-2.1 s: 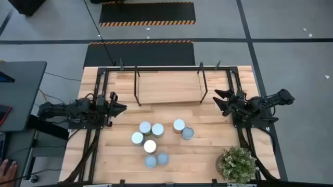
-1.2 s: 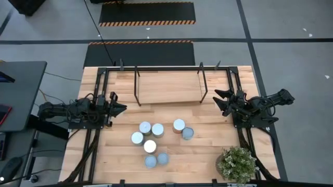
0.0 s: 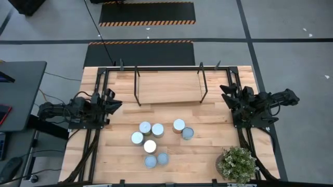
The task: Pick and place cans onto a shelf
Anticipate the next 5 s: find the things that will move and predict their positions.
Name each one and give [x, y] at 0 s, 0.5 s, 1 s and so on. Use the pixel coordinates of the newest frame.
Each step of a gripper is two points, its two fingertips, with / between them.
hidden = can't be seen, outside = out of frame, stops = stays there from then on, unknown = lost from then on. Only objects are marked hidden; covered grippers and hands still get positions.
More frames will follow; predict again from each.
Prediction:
silver-lidded tan can: [158, 130] [158, 130] [158, 130] [158, 130] [158, 130] [158, 131] [160, 125] [166, 109] [179, 85] [187, 80] [188, 82]
robot's left gripper: [122, 102]/[122, 104] [119, 99]/[118, 106] [116, 96]/[116, 104] [116, 93]/[116, 100] stops
robot's right gripper: [221, 95]/[219, 86] [202, 105]/[201, 95] [184, 113]/[186, 102] [173, 122]/[173, 107] [165, 132]/[162, 118] [162, 136]/[157, 122] [160, 135]/[156, 124] [166, 119]/[164, 107] [178, 88]/[181, 78] [185, 82]/[189, 73] [187, 83]/[192, 73]

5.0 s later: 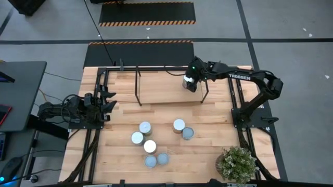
orange-labelled can: [178, 126] [178, 126] [178, 126] [178, 126] [178, 126] [178, 126] [178, 125] [179, 124] [182, 113] [183, 98] [183, 93]
robot's right gripper: [187, 83]/[192, 73] [181, 78]/[186, 67] [183, 78]/[189, 67] [176, 86]/[180, 74] [170, 124]/[170, 110] [174, 131]/[171, 117] [181, 128]/[177, 115] [180, 124]/[179, 113] [185, 113]/[180, 103] [185, 99]/[182, 88] [186, 95]/[182, 82]

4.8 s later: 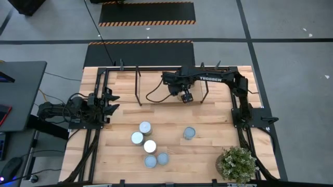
orange-labelled can: [183, 94] [183, 93] [183, 93] [183, 92] [183, 91] hidden [182, 82] stops
robot's left gripper: [120, 97]/[119, 104] [120, 97]/[119, 104] [120, 97]/[119, 104] [120, 97]/[119, 104] [120, 97]/[120, 104] [120, 97]/[120, 104] [120, 97]/[120, 104] [120, 97]/[120, 104] [121, 97]/[120, 104] [121, 97]/[120, 104] [128, 115]/[125, 121]
robot's right gripper: [185, 96]/[181, 85] [190, 91]/[187, 78] [179, 94]/[177, 81] [181, 92]/[181, 79] [186, 93]/[185, 80] [189, 92]/[186, 81] [189, 84]/[187, 73] [181, 90]/[179, 77] [180, 85]/[179, 73] [172, 93]/[171, 80] [161, 126]/[160, 112]

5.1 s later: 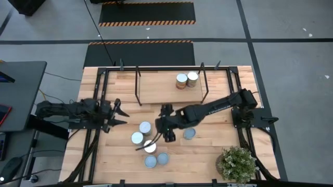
robot's left gripper: [129, 116]/[127, 122] [128, 129]/[125, 133] [122, 146]/[119, 150] [126, 145]/[124, 149] [127, 143]/[125, 148] stops
robot's right gripper: [160, 130]/[159, 116] [162, 140]/[161, 125] [162, 144]/[162, 129] [179, 140]/[178, 126] [184, 141]/[183, 126] [190, 142]/[188, 128] [190, 139]/[188, 128] [179, 117]/[177, 107] [180, 103]/[179, 93] [182, 99]/[181, 89] [183, 97]/[182, 85]

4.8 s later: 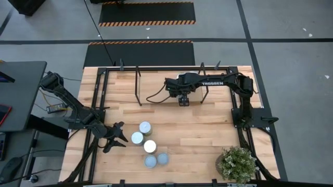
robot's left gripper: [128, 142]/[126, 147] [128, 142]/[126, 147] [128, 142]/[126, 147] [128, 142]/[126, 147] [128, 142]/[126, 147] [131, 131]/[130, 136] [131, 130]/[131, 135] [131, 133]/[130, 137] stops
robot's right gripper: [182, 98]/[182, 86] [183, 98]/[182, 86] [183, 97]/[182, 85] [183, 97]/[181, 84] [183, 94]/[182, 81] [159, 117]/[160, 102] [148, 125]/[146, 110] [142, 135]/[137, 121] [145, 135]/[139, 122] [145, 134]/[140, 120] [147, 134]/[143, 122]

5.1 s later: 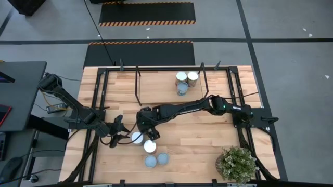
robot's right gripper: [146, 133]/[142, 121] [146, 124]/[146, 113] [156, 113]/[159, 102] [176, 112]/[181, 102] [188, 99]/[195, 90] [189, 95]/[195, 87] [189, 95]/[196, 85] [188, 95]/[196, 85] [189, 95]/[196, 84] [189, 94]/[195, 82] [187, 92]/[191, 79]

